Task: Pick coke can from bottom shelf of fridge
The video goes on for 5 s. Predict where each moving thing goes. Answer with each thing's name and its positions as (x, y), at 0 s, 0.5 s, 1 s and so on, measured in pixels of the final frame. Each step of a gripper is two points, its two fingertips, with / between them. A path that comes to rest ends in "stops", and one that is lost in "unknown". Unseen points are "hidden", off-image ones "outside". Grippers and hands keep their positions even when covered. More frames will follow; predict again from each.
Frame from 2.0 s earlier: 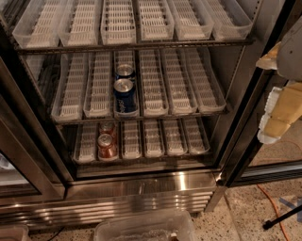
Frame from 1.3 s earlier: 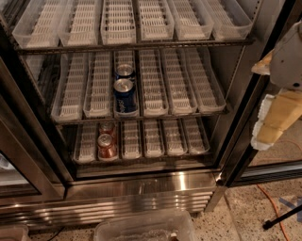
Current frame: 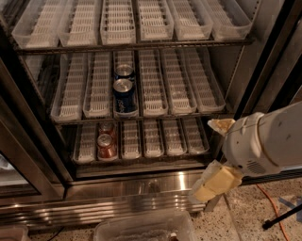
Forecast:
robot gripper with yellow fingers: (192, 199)/(209, 123) (176, 205)/(198, 133) (160, 208)/(190, 141) (148, 208)/(185, 146) (139, 208)/(182, 154) (136, 206)/(184, 161) (140, 204)/(191, 164) (137, 204)/(188, 164) (129, 204)/(178, 164) (119, 204)/(167, 165) (108, 204)/(154, 167)

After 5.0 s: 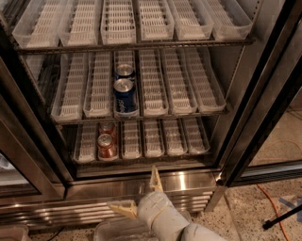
robot gripper with yellow fingers: (108, 204)/(154, 167) (99, 201)/(145, 167) (93, 197)/(140, 166) (90, 190)/(136, 160) (89, 190)/(134, 160) (90, 188)/(134, 158) (90, 183)/(134, 155) (93, 177)/(134, 154) (97, 171)/(127, 154) (104, 166)/(121, 158) (101, 166)/(121, 156)

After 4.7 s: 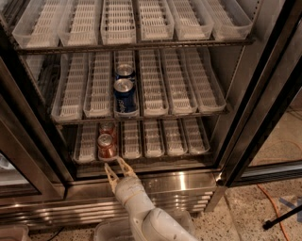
red coke can: (107, 146) (107, 146) (107, 146) (107, 146) (107, 146) (107, 146) (107, 146) (107, 146) (107, 146) (106, 143) (104, 139)
robot gripper with yellow fingers: (106, 164)/(118, 159) (99, 167)/(123, 154) (100, 160)/(119, 147) (99, 156)/(118, 144) (97, 153)/(117, 142) (96, 152)/(117, 141) (96, 152)/(116, 140) (96, 151)/(116, 140) (96, 150)/(116, 139) (95, 149)/(115, 137) (93, 147)/(114, 133)

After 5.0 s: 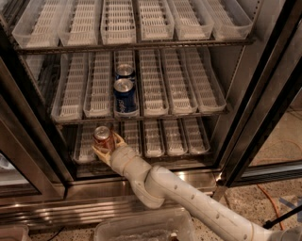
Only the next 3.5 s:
red coke can: (104, 139) (105, 142) (106, 145) (106, 153) (107, 157) (108, 160) (110, 164) (114, 167)
robot gripper with yellow fingers: (93, 147)/(114, 133) (94, 152)/(114, 136) (96, 157)/(115, 140) (96, 165)/(114, 147) (97, 169)/(115, 151) (98, 173)/(115, 153) (100, 178)/(117, 156) (105, 182)/(122, 159)

